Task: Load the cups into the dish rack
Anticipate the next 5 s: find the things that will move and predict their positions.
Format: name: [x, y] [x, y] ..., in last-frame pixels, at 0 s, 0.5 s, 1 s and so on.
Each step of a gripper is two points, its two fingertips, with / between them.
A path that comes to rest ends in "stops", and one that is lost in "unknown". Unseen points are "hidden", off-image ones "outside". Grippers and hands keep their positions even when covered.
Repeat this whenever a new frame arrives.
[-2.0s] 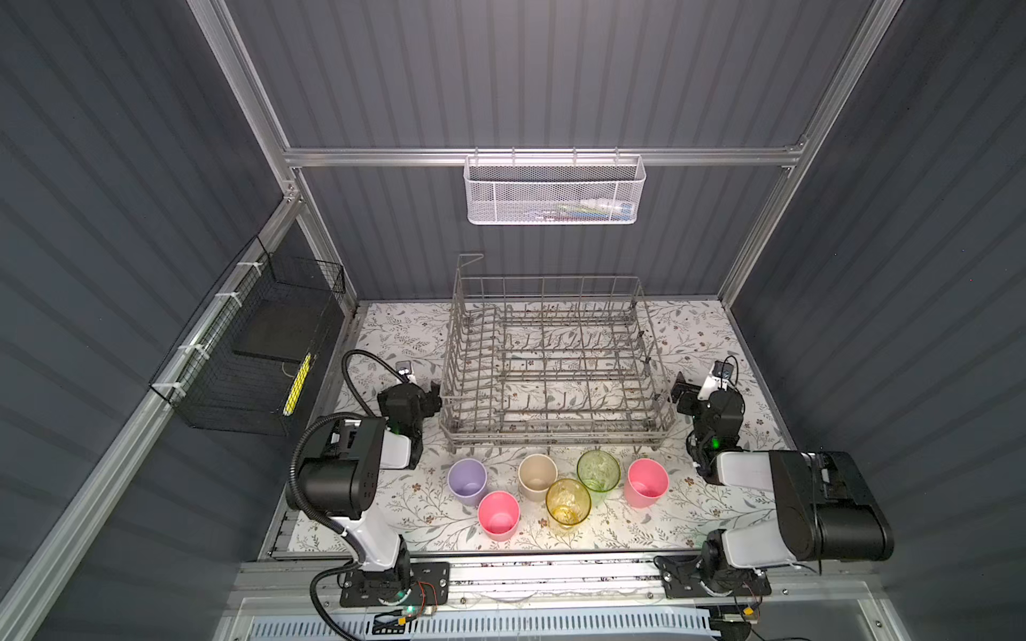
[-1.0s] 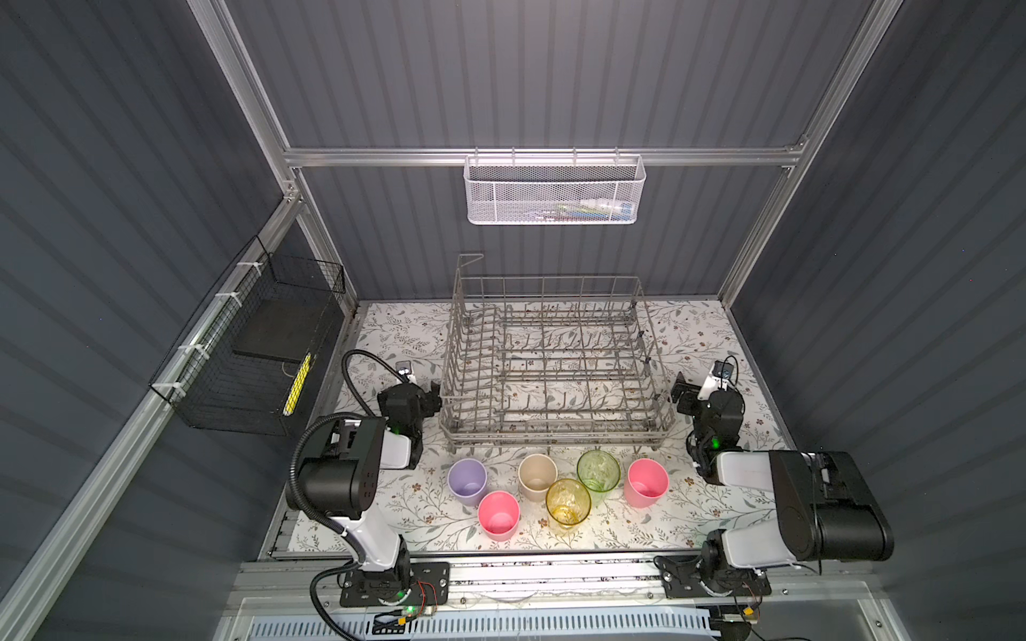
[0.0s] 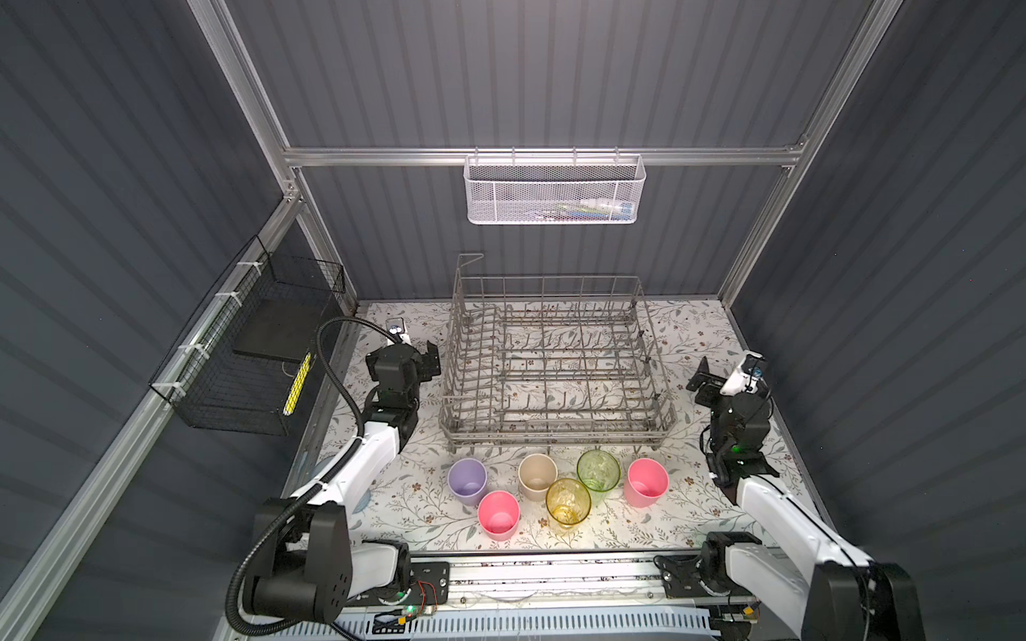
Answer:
blue translucent cup: [346, 487] [346, 487] [346, 487] [346, 487] [346, 487] [346, 487] [346, 487] [347, 487] [348, 489] [365, 449] [393, 379]
left gripper: [433, 343]/[402, 343] [414, 331]/[384, 332] [407, 389]/[377, 385] [395, 449]/[367, 439] [385, 467]/[359, 456] [378, 473]/[354, 462] [372, 476]/[352, 465] [366, 474]/[355, 467] [363, 474]/[356, 469] [376, 437]/[370, 432] [400, 374]/[393, 367]
right gripper: [702, 359]/[726, 367] [697, 354]/[719, 363] [689, 356]/[709, 364] [680, 365]/[698, 372] [676, 368]/[694, 375] [675, 367]/[693, 375] [675, 367]/[693, 375] [675, 367]/[693, 375] [676, 367]/[693, 375] [673, 367]/[687, 371] [666, 367]/[674, 363]

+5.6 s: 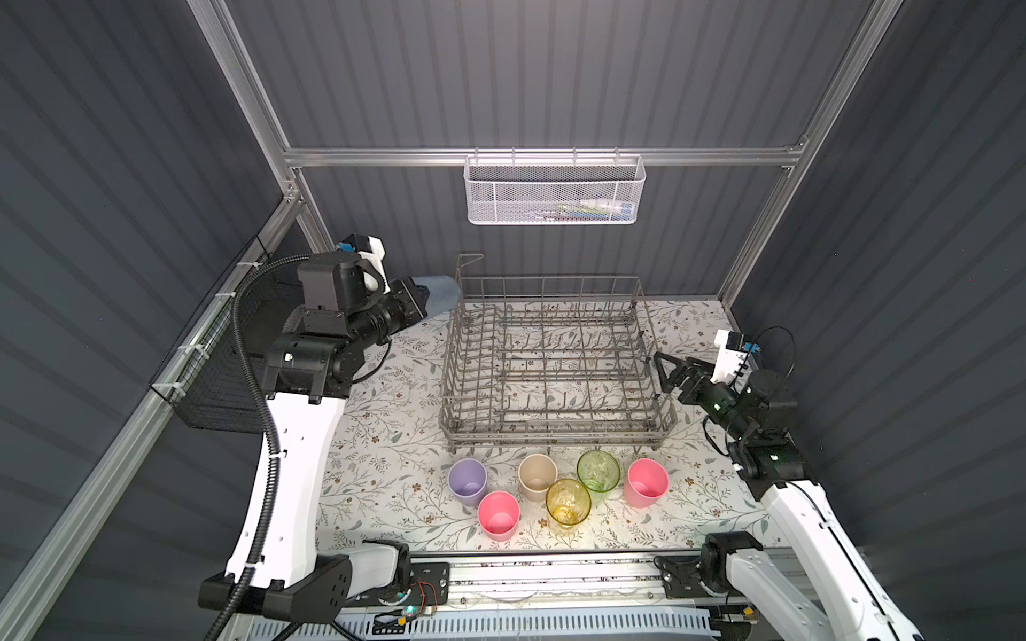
blue translucent cup: [428, 296] [517, 291] [582, 310] [600, 322] [609, 330] [611, 332] [614, 334] [617, 336] [627, 329] [640, 319] [635, 335]
left gripper: [428, 298]/[422, 290] [510, 290]/[508, 283] [566, 308]/[564, 304] [583, 322]/[581, 317] [591, 329]/[590, 324] [593, 331]/[592, 326] [593, 332]/[591, 326] [592, 332]/[589, 324] [582, 330]/[578, 322] [569, 329]/[564, 321] [556, 344]/[550, 337]
right gripper: [657, 367]/[659, 353] [642, 350]/[642, 336] [627, 337]/[628, 325] [623, 332]/[625, 318] [621, 331]/[627, 318] [621, 332]/[629, 321] [623, 334]/[631, 323] [625, 335]/[633, 325] [634, 328]/[642, 318] [647, 318]/[653, 308] [635, 331]/[642, 318]

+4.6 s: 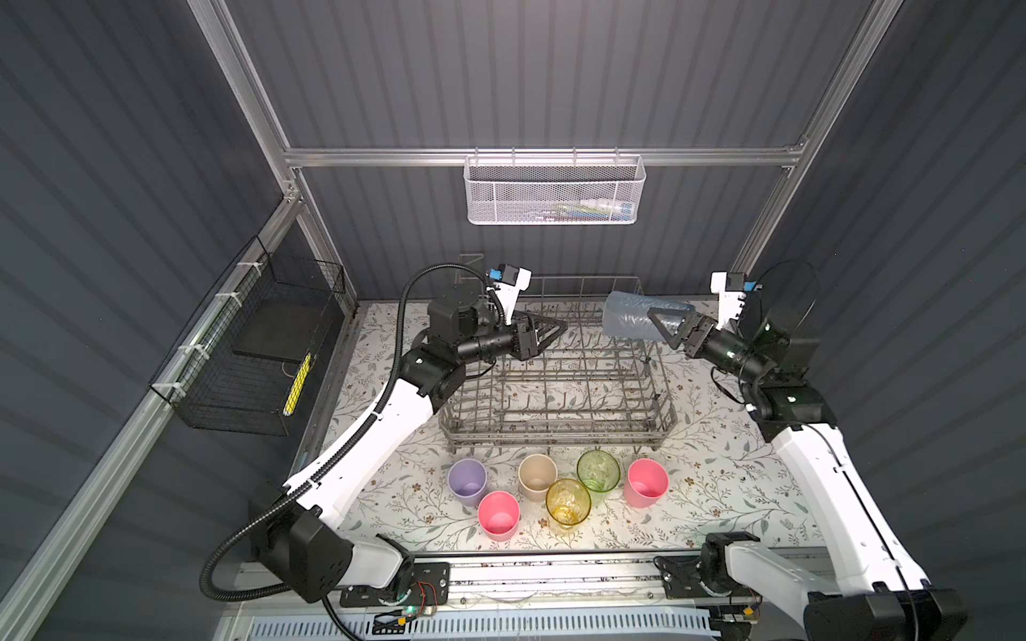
blue translucent cup: [643, 317] [633, 340] [630, 349] [625, 357] stops
left gripper: [566, 329]/[561, 320] [553, 348]/[547, 341] [548, 349]/[542, 345] [547, 353]/[540, 348] [547, 354]/[540, 348] [547, 355]/[540, 350] [547, 356]/[540, 351] [544, 366]/[537, 359] [540, 376]/[534, 370] [547, 359]/[541, 353] [550, 354]/[543, 348]
right gripper: [649, 316]/[656, 306] [632, 335]/[638, 320] [622, 341]/[638, 330] [614, 348]/[636, 341] [609, 350]/[634, 345] [606, 349]/[635, 344] [608, 338]/[633, 331] [624, 341]/[632, 330] [636, 382]/[637, 370] [624, 448]/[631, 437] [611, 466]/[622, 457]

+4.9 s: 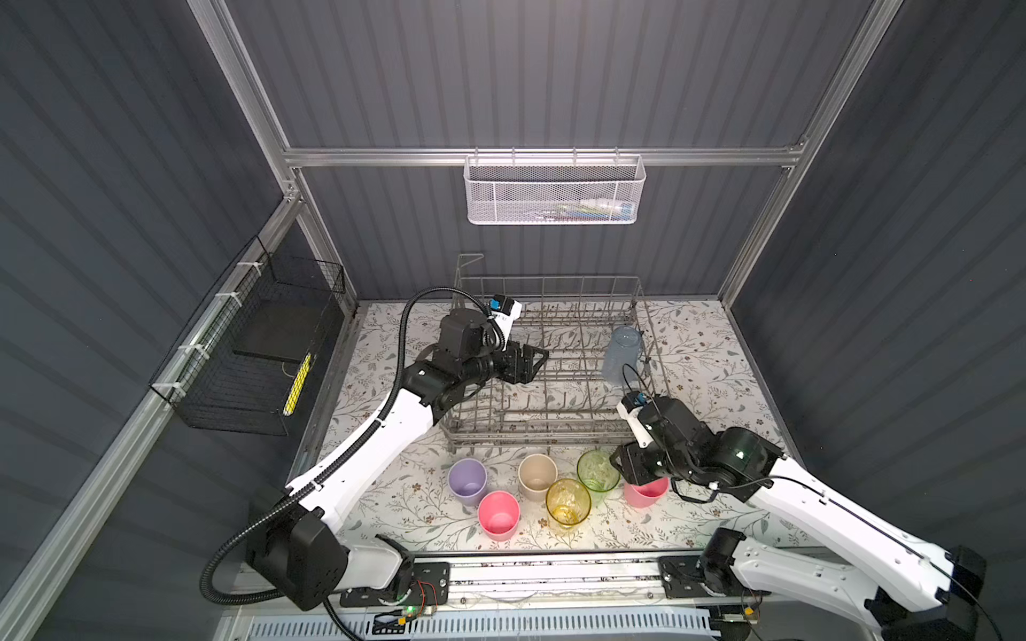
green translucent cup: [598, 473] [598, 473] [598, 473] [601, 471] [621, 453] [630, 424] [596, 375] [585, 349] [583, 337] stops
left gripper: [550, 354]/[543, 348] [550, 354]/[543, 348] [550, 354]/[543, 348] [550, 354]/[543, 348] [550, 354]/[543, 348] [553, 350]/[546, 345] [538, 332]/[529, 326] [536, 332]/[530, 321] [538, 337]/[535, 323] stops
right gripper: [612, 465]/[622, 455] [608, 470]/[620, 462] [611, 471]/[622, 466] [616, 471]/[622, 468] [645, 451]/[650, 446] [661, 419]/[665, 413] [632, 377]/[634, 370] [622, 355]/[624, 349] stops

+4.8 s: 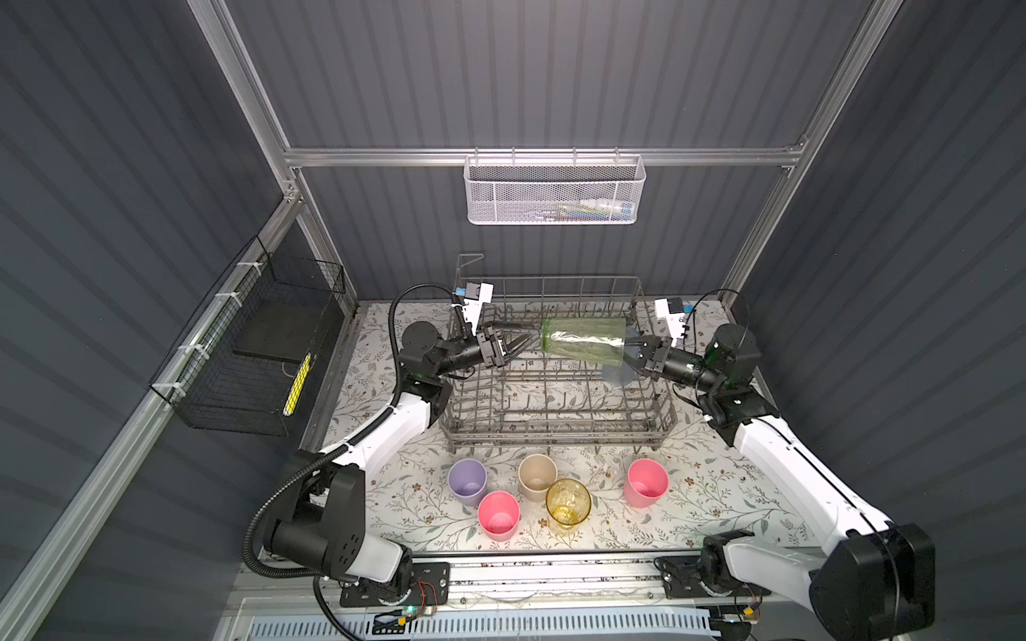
green translucent cup: [585, 340] [579, 342] [579, 346] [567, 353] [567, 347] [567, 345] [569, 349] [567, 343] [566, 341] [585, 351] [547, 325]
left gripper: [540, 337]/[535, 325] [547, 345]/[540, 333] [552, 348]/[543, 337] [553, 350]/[543, 339] [552, 352]/[543, 341] [548, 351]/[542, 340] [551, 356]/[543, 345] [550, 351]/[542, 341] [550, 349]/[542, 340] [572, 354]/[563, 341] [547, 329]/[539, 317]
right gripper: [619, 349]/[620, 343] [613, 350]/[615, 344] [612, 354]/[614, 348] [606, 361]/[607, 354] [604, 355]/[606, 349] [603, 353]/[604, 345] [604, 356]/[606, 345] [606, 353]/[608, 337] [651, 351]/[652, 341] [688, 359]/[691, 353] [688, 364]/[691, 359]

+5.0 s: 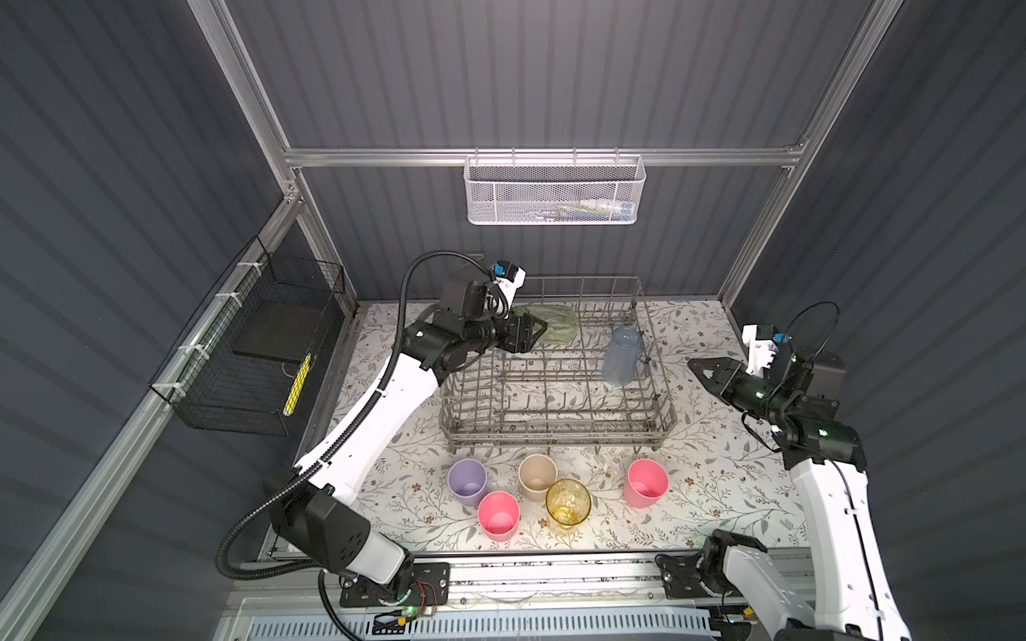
green translucent cup: [547, 325] [526, 344] [513, 356] stops
left gripper: [547, 329]/[539, 317] [528, 345]/[519, 331] [518, 354]/[507, 340] [524, 350]/[507, 341] [527, 348]/[507, 341] [533, 348]/[505, 340] [532, 320]/[510, 314] [530, 301]/[513, 297] stops
right gripper: [688, 364]/[691, 359] [686, 368]/[689, 363] [685, 370]/[688, 365] [684, 370]/[687, 365] [683, 370]/[686, 365] [682, 370]/[685, 365] [666, 378]/[669, 372] [647, 413]/[653, 405] [630, 486]/[641, 474] [630, 494]/[644, 482] [630, 494]/[643, 484]

